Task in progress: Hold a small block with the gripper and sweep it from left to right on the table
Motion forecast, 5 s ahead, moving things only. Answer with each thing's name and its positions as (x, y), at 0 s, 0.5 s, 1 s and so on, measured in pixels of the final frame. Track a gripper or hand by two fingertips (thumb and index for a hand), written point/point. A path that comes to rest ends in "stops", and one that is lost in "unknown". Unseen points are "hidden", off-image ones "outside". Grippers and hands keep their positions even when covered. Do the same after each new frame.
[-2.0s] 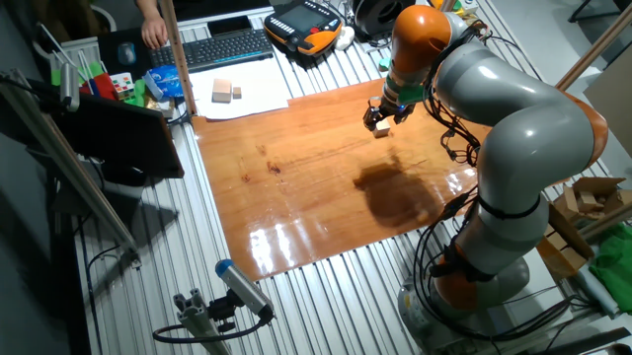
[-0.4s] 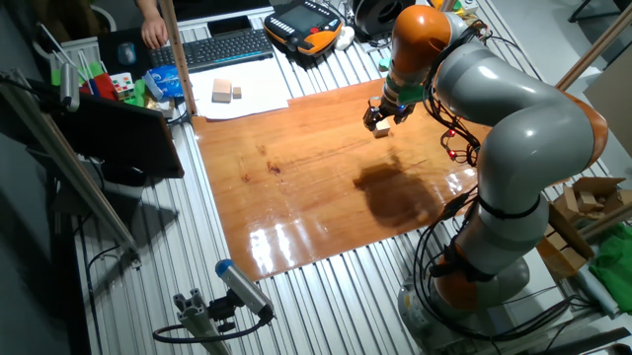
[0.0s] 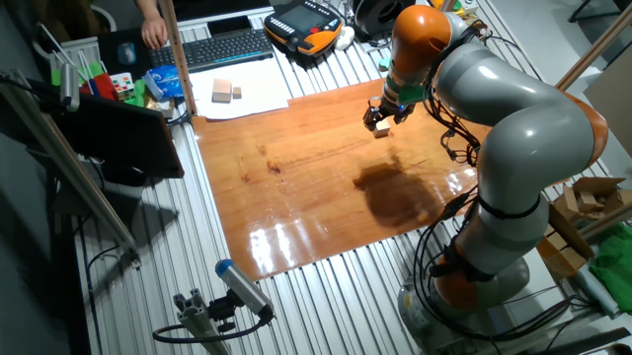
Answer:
gripper: (370, 128)/(395, 121) (370, 128)/(395, 121) (373, 129)/(392, 122) (379, 129)/(386, 125) stops

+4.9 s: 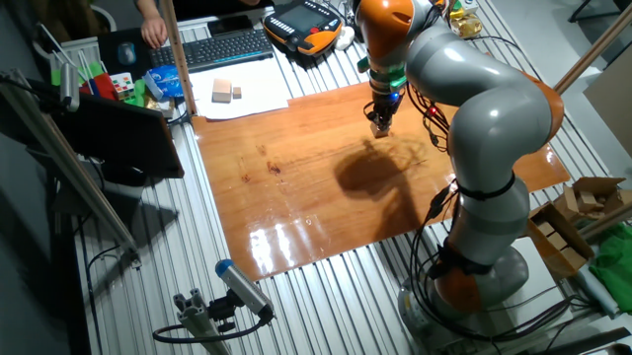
gripper: (382, 127)/(382, 127) (382, 127)/(382, 127) (382, 127)/(382, 127) (381, 127)/(381, 127) (381, 127)/(381, 127) (378, 127)/(384, 126) (372, 125)/(382, 122) (370, 119)/(385, 116) (370, 118)/(385, 115) (369, 118)/(385, 115) (369, 116)/(389, 111)

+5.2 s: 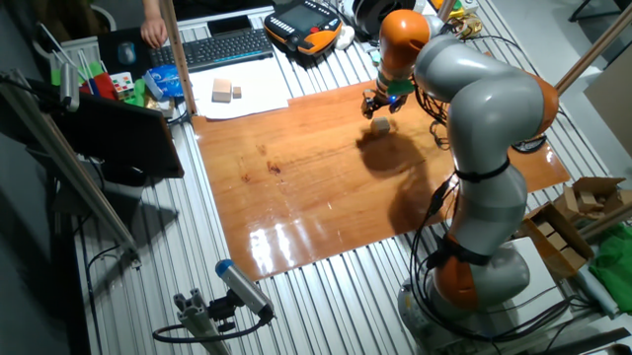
gripper: (368, 116)/(389, 111) (370, 117)/(391, 112) (370, 122)/(391, 116) (370, 124)/(390, 119) (370, 126)/(388, 122) (371, 126)/(387, 122) (372, 126)/(385, 122) (372, 126)/(384, 123) (371, 127)/(383, 124) (368, 129)/(380, 125) (363, 131)/(376, 128)

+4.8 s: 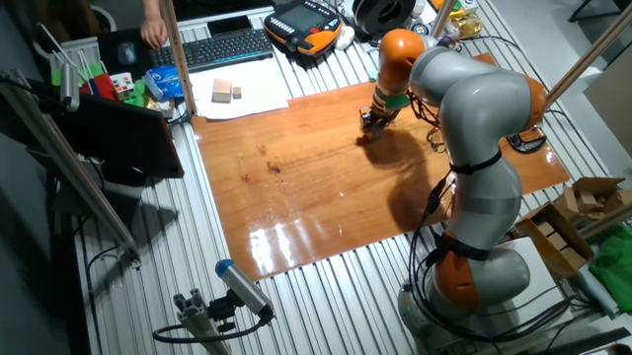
small wooden block: (375, 129) (370, 132) (370, 132) (370, 132) (370, 132) (370, 133) (368, 133) (363, 133) (358, 133) (354, 134) (350, 135)
gripper: (365, 130)/(378, 126) (362, 132)/(375, 129) (361, 133)/(374, 130) (361, 133)/(374, 130) (361, 133)/(374, 130) (361, 133)/(374, 129) (360, 133)/(373, 129) (356, 132)/(369, 128) (351, 132)/(364, 128) (347, 131)/(360, 128) (343, 133)/(356, 130)

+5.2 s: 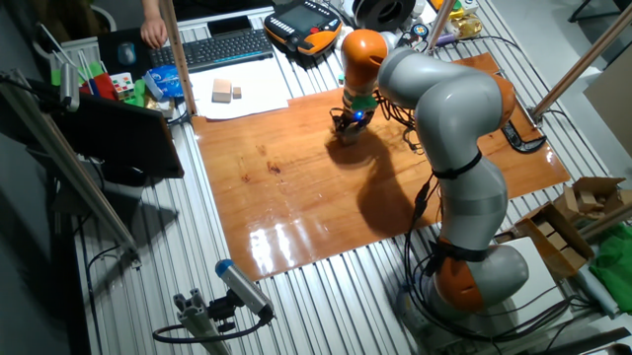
small wooden block: (349, 136) (344, 137) (339, 140) (335, 142) (331, 144) (327, 147) stops
gripper: (342, 133)/(355, 130) (338, 134)/(351, 132) (333, 137)/(346, 135) (328, 141)/(341, 138) (324, 142)/(338, 140) (319, 144)/(333, 143) (316, 144)/(335, 143) (325, 139)/(341, 137) (345, 127)/(352, 126) (355, 123)/(355, 123) (359, 122)/(359, 122)

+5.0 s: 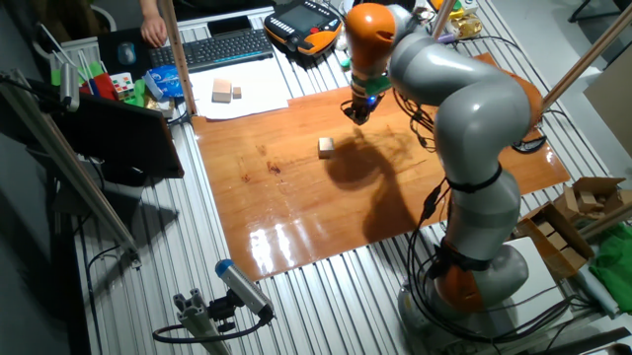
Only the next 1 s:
human hand: (166, 37)/(161, 45) (175, 35)/(172, 43) (218, 27)/(219, 38)

